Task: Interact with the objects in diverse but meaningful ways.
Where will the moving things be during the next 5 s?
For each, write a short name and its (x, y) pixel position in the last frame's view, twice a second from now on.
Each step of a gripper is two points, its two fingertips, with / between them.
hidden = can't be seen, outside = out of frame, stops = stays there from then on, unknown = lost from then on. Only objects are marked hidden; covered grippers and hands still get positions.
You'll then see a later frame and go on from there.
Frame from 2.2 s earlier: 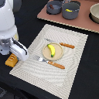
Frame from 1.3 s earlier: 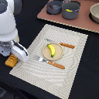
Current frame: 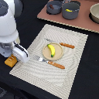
orange toy bread loaf: (13, 59) (13, 57) (12, 52) (12, 40) (19, 36) (26, 39) (31, 42) (36, 48) (40, 55) (44, 63) (45, 69)
gripper: (12, 53)/(18, 58) (12, 53)/(18, 58) (10, 46)/(17, 51) (9, 33)/(16, 37) (17, 30)/(26, 32) (22, 34)/(32, 34) (25, 39)/(35, 38) (30, 44)/(40, 43) (35, 50)/(45, 50) (38, 59)/(48, 58) (39, 65)/(49, 64)

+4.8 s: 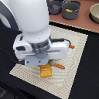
orange toy bread loaf: (46, 67) (43, 70) (42, 71) stops
gripper: (40, 63)/(50, 63) (38, 66)/(47, 66) (36, 67)/(46, 67) (35, 67)/(51, 68) (40, 55)/(58, 56) (48, 45)/(66, 44) (49, 43)/(65, 42) (46, 45)/(61, 45) (44, 48)/(57, 48) (47, 47)/(61, 46) (49, 46)/(63, 45)

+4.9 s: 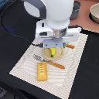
yellow toy banana with green tips: (52, 50) (52, 50) (53, 51) (53, 51) (57, 46) (61, 42) (65, 32) (68, 23) (68, 22) (68, 23) (67, 26)
gripper: (49, 46)/(63, 45) (48, 47)/(62, 46) (47, 49)/(61, 49) (50, 51)/(56, 50) (51, 51)/(54, 50) (59, 44)/(63, 44) (64, 30)/(68, 30) (66, 23)/(69, 22) (67, 21)/(71, 21) (67, 23)/(70, 22) (66, 25)/(69, 24)

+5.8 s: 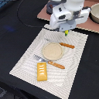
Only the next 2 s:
yellow toy banana with green tips: (66, 30) (65, 33) (64, 35) stops
gripper: (65, 30)/(68, 29) (64, 34)/(67, 33) (62, 35)/(69, 33) (61, 35)/(72, 32) (66, 30)/(79, 27)

